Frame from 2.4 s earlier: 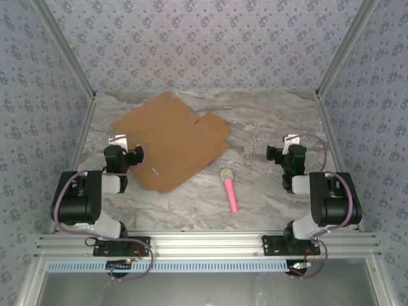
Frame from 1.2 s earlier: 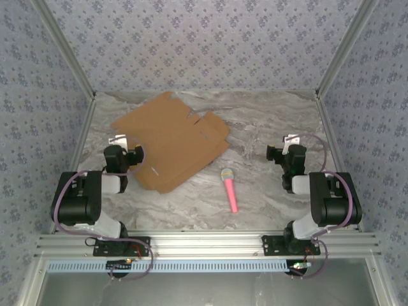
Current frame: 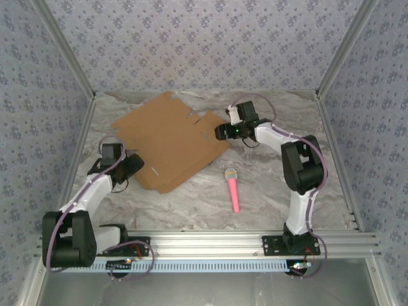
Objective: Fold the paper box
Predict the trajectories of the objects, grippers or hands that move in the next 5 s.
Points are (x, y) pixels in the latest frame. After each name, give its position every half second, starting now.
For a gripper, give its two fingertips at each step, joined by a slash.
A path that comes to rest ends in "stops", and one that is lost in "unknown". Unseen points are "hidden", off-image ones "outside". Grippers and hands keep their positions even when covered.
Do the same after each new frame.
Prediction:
brown cardboard box blank: (170, 142) (171, 140) (173, 134) (181, 121) (183, 107) (175, 116) (169, 125) (168, 126) (169, 124) (174, 118) (181, 118)
robot's left gripper: (127, 173)/(139, 163) (139, 168)/(142, 165) (139, 168)/(143, 164) (114, 155)/(130, 145) (152, 73)/(171, 83) (185, 71)/(193, 98) (195, 93)/(196, 97) (184, 89)/(184, 89) (168, 78)/(168, 78) (165, 71)/(165, 71) (165, 70)/(166, 71)
robot's right gripper: (218, 133)/(232, 131) (217, 131)/(221, 131) (219, 124)/(220, 124) (229, 114)/(230, 114) (229, 95)/(229, 95) (223, 105)/(223, 104) (222, 106)/(222, 106) (242, 101)/(256, 83) (227, 112)/(234, 100) (226, 103)/(227, 101) (227, 109)/(227, 109)

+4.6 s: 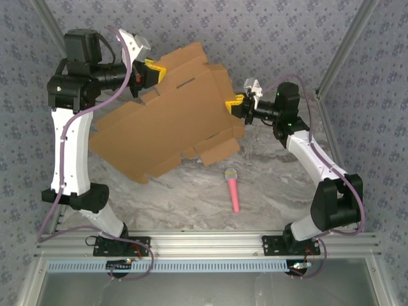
brown cardboard box blank: (174, 117) (182, 118) (190, 119) (193, 120) (193, 120) (192, 120) (189, 121) (187, 124) (188, 127) (192, 129) (192, 130)
robot's left gripper: (164, 71)/(165, 71) (165, 70)/(166, 71) (148, 67)/(161, 73) (152, 82)/(165, 92) (156, 87)/(164, 97) (156, 94)/(158, 96) (156, 98)/(156, 98) (155, 106)/(155, 106) (154, 111)/(155, 111) (146, 115)/(153, 114) (144, 85)/(155, 92)
robot's right gripper: (226, 103)/(227, 101) (227, 109)/(227, 109) (232, 112)/(232, 112) (234, 111)/(234, 110) (236, 108)/(236, 108) (236, 105)/(236, 105) (233, 100)/(233, 100) (229, 96)/(230, 96) (226, 99)/(226, 99) stops

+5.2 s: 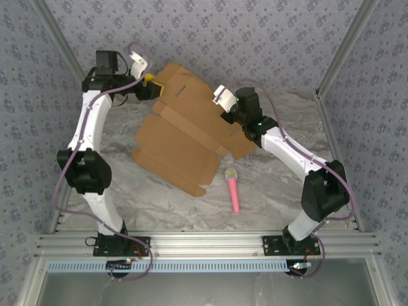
brown cardboard box blank: (192, 131) (189, 132) (188, 135) (189, 135) (190, 135) (192, 137) (194, 142) (199, 148) (197, 151) (195, 152) (193, 154)
pink toy microphone: (233, 188) (233, 188) (233, 188) (233, 188) (233, 188) (234, 189) (236, 190) (250, 191) (264, 196) (277, 203) (288, 212)
robot's left gripper: (156, 81)/(163, 88) (164, 86)/(165, 87) (161, 87)/(163, 88) (142, 99)/(150, 98) (165, 117)/(174, 117) (186, 134)/(191, 134) (193, 139)/(197, 140) (198, 148)/(202, 148) (196, 148)/(201, 148) stops
robot's right gripper: (225, 100)/(225, 100) (222, 97)/(222, 97) (221, 100)/(221, 99) (226, 100)/(226, 100) (222, 112)/(223, 112) (223, 114)/(224, 114) (225, 117)/(226, 117) (224, 122)/(225, 121) (223, 121)/(223, 121) (215, 123)/(216, 123) (212, 123)/(212, 123)

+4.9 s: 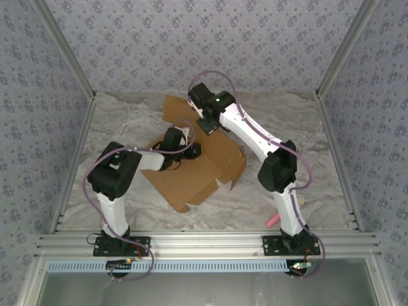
brown cardboard box blank: (194, 154) (191, 152) (195, 154) (197, 156) (198, 159) (198, 159) (198, 160) (201, 159) (205, 159) (203, 152) (208, 149)
pink toy microphone: (287, 210) (293, 220) (296, 227) stops
robot's left gripper: (195, 149)/(201, 149) (188, 150)/(194, 149) (189, 153)/(194, 152) (197, 152)/(200, 152) (197, 152)/(200, 151) (196, 152)/(200, 151) (181, 151)/(189, 148) (157, 145)/(165, 140) (155, 133)/(164, 129) (157, 120)/(166, 117) (162, 134)/(173, 134)
robot's right gripper: (212, 124)/(212, 124) (213, 121)/(213, 121) (214, 120)/(214, 120) (208, 126)/(208, 126) (204, 131)/(204, 131) (204, 131)/(204, 130) (211, 123)/(211, 122) (213, 120)/(213, 120) (212, 120)/(212, 119) (216, 116)/(216, 115) (227, 118)/(227, 118)

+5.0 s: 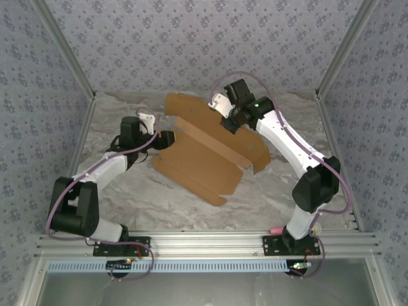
brown cardboard box blank: (208, 149) (207, 149) (205, 149) (203, 149) (202, 149) (201, 149) (202, 149) (202, 145) (200, 149) (198, 149) (195, 147)
robot's left gripper: (163, 134)/(174, 134) (167, 125)/(178, 128) (169, 124)/(178, 127) (176, 125)/(181, 127) (182, 128)/(186, 131) (183, 127)/(188, 131) (179, 125)/(185, 129) (169, 114)/(177, 119) (172, 94)/(180, 100) (181, 94)/(184, 99) (190, 101)/(193, 107)
robot's right gripper: (227, 119)/(227, 119) (227, 118)/(227, 118) (227, 119)/(227, 119) (227, 117)/(228, 117) (226, 117)/(226, 117) (222, 121)/(222, 121) (226, 118)/(226, 118) (225, 117)/(225, 117) (221, 118)/(221, 118) (220, 118)/(220, 117) (217, 117)/(217, 116)

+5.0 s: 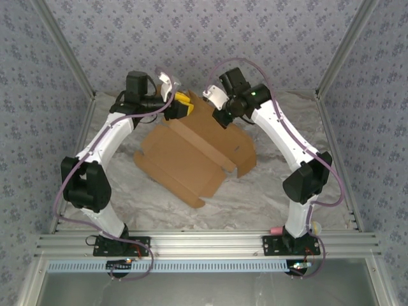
brown cardboard box blank: (194, 147) (205, 146) (213, 152) stops
robot's left gripper: (190, 101)/(193, 107) (169, 114)/(177, 119) (133, 115)/(144, 113) (138, 115)/(148, 113) (149, 114)/(158, 113) (162, 121)/(170, 121) (169, 124)/(177, 126) (173, 124)/(179, 127) (169, 122)/(175, 126) (154, 115)/(162, 119) (161, 115)/(167, 119)

